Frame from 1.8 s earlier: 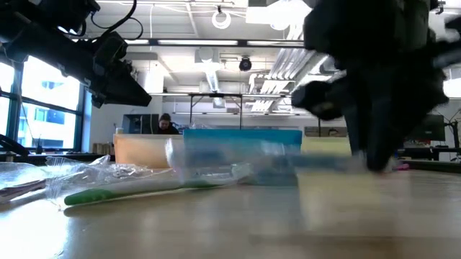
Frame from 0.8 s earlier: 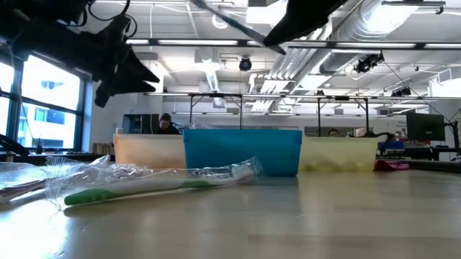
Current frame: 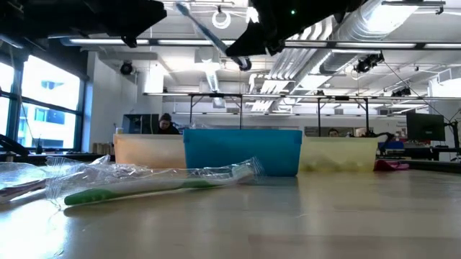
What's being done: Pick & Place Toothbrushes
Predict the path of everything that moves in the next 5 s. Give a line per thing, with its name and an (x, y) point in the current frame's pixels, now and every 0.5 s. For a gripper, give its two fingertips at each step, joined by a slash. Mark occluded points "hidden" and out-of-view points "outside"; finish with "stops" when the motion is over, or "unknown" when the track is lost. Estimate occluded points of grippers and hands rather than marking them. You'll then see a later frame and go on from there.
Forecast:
wrapped blue toothbrush: (209, 35) (202, 26) (203, 27) (204, 29) (207, 31) (207, 33) (206, 33) (199, 43) (177, 82) (165, 114) hidden
robot's left gripper: (167, 12)/(164, 6) (170, 12)/(168, 5) (178, 7)/outside (177, 0)/outside (195, 2)/outside (196, 6)/outside (196, 6)/(196, 5) (196, 27)/(196, 26) (175, 63)/(176, 63) (166, 102)/(167, 101) (171, 118)/(172, 118)
robot's right gripper: (228, 53)/(228, 53) (219, 45)/(219, 45) (220, 47)/(220, 47) (221, 49)/(221, 49) (222, 51)/(222, 51) (222, 52)/(222, 52) (222, 52)/(222, 53) (228, 46)/(230, 49) (251, 52)/(253, 57) stops

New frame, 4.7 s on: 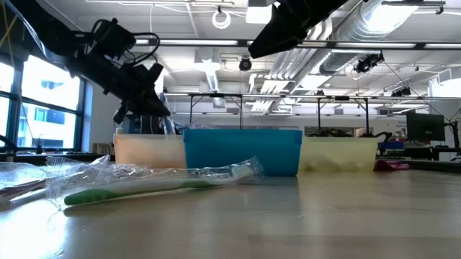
robot's left gripper: (168, 115)/(169, 114) (170, 120)/(173, 118) (172, 110)/(178, 105) (175, 103)/(181, 97) (184, 86)/(187, 82) (181, 83)/(181, 83) (181, 83)/(181, 83) (182, 81)/(182, 80) (184, 59)/(184, 59) (172, 29)/(172, 28) (193, 18)/(194, 17)
robot's right gripper: (251, 52)/(253, 57) (251, 52)/(253, 57) (251, 52)/(253, 57) (251, 52)/(253, 57) (251, 53)/(254, 57) (275, 79)/(275, 79) (267, 73)/(267, 73) (280, 40)/(280, 40) (306, 23)/(306, 23) (309, 28)/(308, 28) (309, 32)/(309, 32)

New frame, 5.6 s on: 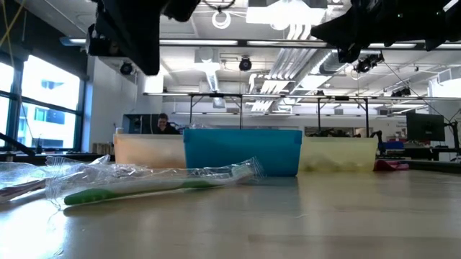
wrapped green toothbrush: (156, 183) (156, 183) (156, 183) (156, 183) (152, 183) (155, 183) (187, 93) (204, 54) (219, 71) (233, 95) (232, 128)
robot's left gripper: (152, 74)/(152, 73) (135, 126)/(157, 114) (146, 171)/(175, 161) (153, 195)/(180, 188) (153, 196)/(164, 195) (163, 191)/(165, 191) (198, 103)/(199, 101) (202, 48)/(203, 47) (211, 76)/(212, 76) (234, 93)/(236, 92) (231, 130)/(232, 129)

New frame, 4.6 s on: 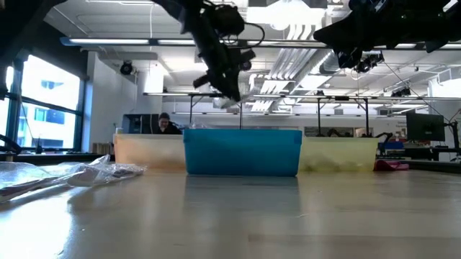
wrapped green toothbrush: (236, 99) (231, 129) (229, 132) hidden hidden hidden hidden hidden hidden hidden hidden
robot's left gripper: (236, 100)/(237, 100) (232, 133)/(233, 132) (230, 138)/(231, 137) (227, 138)/(234, 136) (227, 138)/(235, 136) (229, 123)/(236, 121) (228, 90)/(233, 87) (183, 51)/(181, 37) (181, 35)/(181, 16) (176, 38)/(178, 18) (159, 52)/(168, 29)

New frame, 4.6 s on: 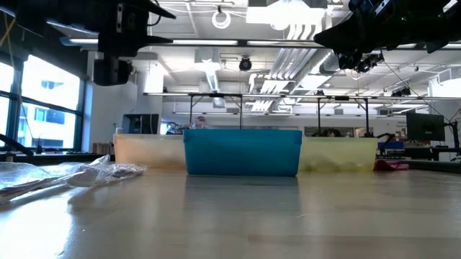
robot's left gripper: (171, 38)/(173, 16) (137, 80)/(151, 63) (127, 129)/(143, 125) (123, 151)/(139, 149) (119, 165)/(135, 165) (125, 166)/(141, 165) (125, 166)/(141, 165) (127, 166)/(144, 164) (127, 166)/(144, 164) (130, 177)/(146, 176) (130, 178)/(145, 177)

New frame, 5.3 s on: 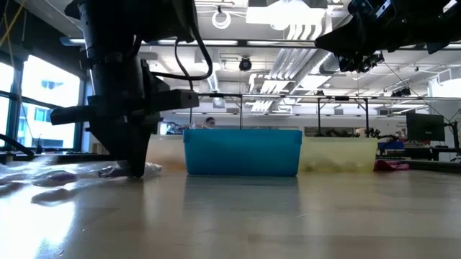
wrapped purple toothbrush: (97, 173) (94, 172) (119, 53) hidden hidden (295, 23) (294, 25) (292, 28) (294, 31) (299, 35) (302, 37)
wrapped dark purple toothbrush: (14, 178) (4, 167) stops
robot's left gripper: (131, 179)/(134, 179) (132, 176)/(136, 176) (194, 80)/(197, 77) outside (305, 1)/outside (309, 1)/outside (309, 6)/(310, 4) (309, 7)/(310, 5) (309, 7)/(310, 5) (319, 9)/(320, 7) (321, 6)/(322, 4)
robot's right gripper: (315, 43)/(315, 43) (315, 43)/(315, 43) (315, 44)/(315, 44) (315, 44)/(315, 44) (317, 30)/(317, 30) (314, 31)/(314, 31) (301, 36)/(301, 36) (300, 37)/(300, 37) (309, 18)/(300, 31) (312, 4)/(303, 17) (307, 11)/(304, 16)

